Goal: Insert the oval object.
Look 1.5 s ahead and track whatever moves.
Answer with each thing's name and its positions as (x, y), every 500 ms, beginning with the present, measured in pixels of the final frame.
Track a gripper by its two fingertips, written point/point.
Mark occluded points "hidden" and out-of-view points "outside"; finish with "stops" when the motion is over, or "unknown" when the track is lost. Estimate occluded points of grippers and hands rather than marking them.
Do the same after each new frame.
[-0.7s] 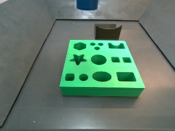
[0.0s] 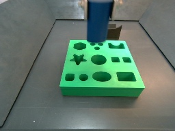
blue oval peg: (99, 20) (99, 48) (104, 61) (104, 66)
robot gripper: (86, 19)/(112, 20) (87, 48)/(112, 49) (91, 61)/(116, 62) (92, 67)/(116, 68)

